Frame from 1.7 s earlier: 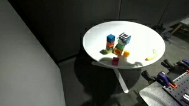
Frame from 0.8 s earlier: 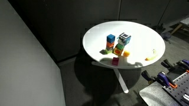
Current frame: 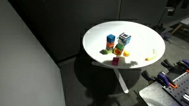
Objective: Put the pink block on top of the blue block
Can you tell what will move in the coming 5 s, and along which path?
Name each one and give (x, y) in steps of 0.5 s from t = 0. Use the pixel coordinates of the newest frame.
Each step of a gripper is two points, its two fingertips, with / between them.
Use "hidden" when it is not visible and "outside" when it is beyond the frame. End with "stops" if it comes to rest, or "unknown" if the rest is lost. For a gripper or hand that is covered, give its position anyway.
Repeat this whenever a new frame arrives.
gripper: (185, 8)/(172, 16) (169, 18)/(159, 24) (160, 24)/(152, 29) (159, 25)/(151, 30) (159, 25)/(151, 30) (155, 27)/(147, 33) (145, 31)/(138, 37) (136, 34)/(129, 39) (129, 38)/(123, 43) (126, 43)/(119, 48) (122, 46)/(116, 52)

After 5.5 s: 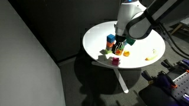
gripper: (120, 47)/(115, 53) (118, 48)/(114, 54) (117, 48)/(114, 55) (117, 49)/(114, 55) (117, 52)/(114, 58) (116, 52)/(113, 59) (115, 54)/(113, 61) (116, 55)/(113, 62) (115, 57)/(113, 63) (114, 58)/(113, 62) (113, 56)/(111, 60)

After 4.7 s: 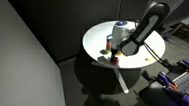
pink block: (114, 61) (113, 59) (114, 57) (115, 55) (115, 53) (115, 53) (115, 52) (114, 49) (114, 45) (117, 41) (117, 38)
gripper: (113, 57)/(112, 61) (113, 55)/(111, 59) (113, 54)/(111, 58) (114, 51)/(113, 55) (114, 49)/(112, 53) (114, 49)/(112, 53) (114, 50)/(112, 53) (114, 47)/(111, 51) (114, 42)/(111, 46) (117, 38)/(113, 41) (117, 34)/(113, 38)

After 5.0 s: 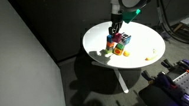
pink block: (117, 38) (116, 35) (116, 33) (114, 33) stops
gripper: (117, 34)/(113, 38) (117, 31)/(113, 34) (117, 30)/(113, 33) (115, 30)/(111, 33) (114, 30)/(110, 32) (114, 30)/(109, 32) (114, 30)/(109, 33) (114, 30)/(110, 33) (116, 28)/(108, 33) (114, 27)/(107, 31) (114, 24)/(107, 29)

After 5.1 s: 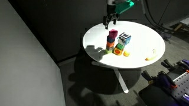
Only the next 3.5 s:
gripper: (115, 24)/(107, 29) (120, 25)/(112, 29) (126, 26)/(118, 30) (131, 28)/(122, 31) (135, 26)/(125, 29) (137, 22)/(127, 26) (139, 21)/(129, 24) (141, 21)/(132, 24)

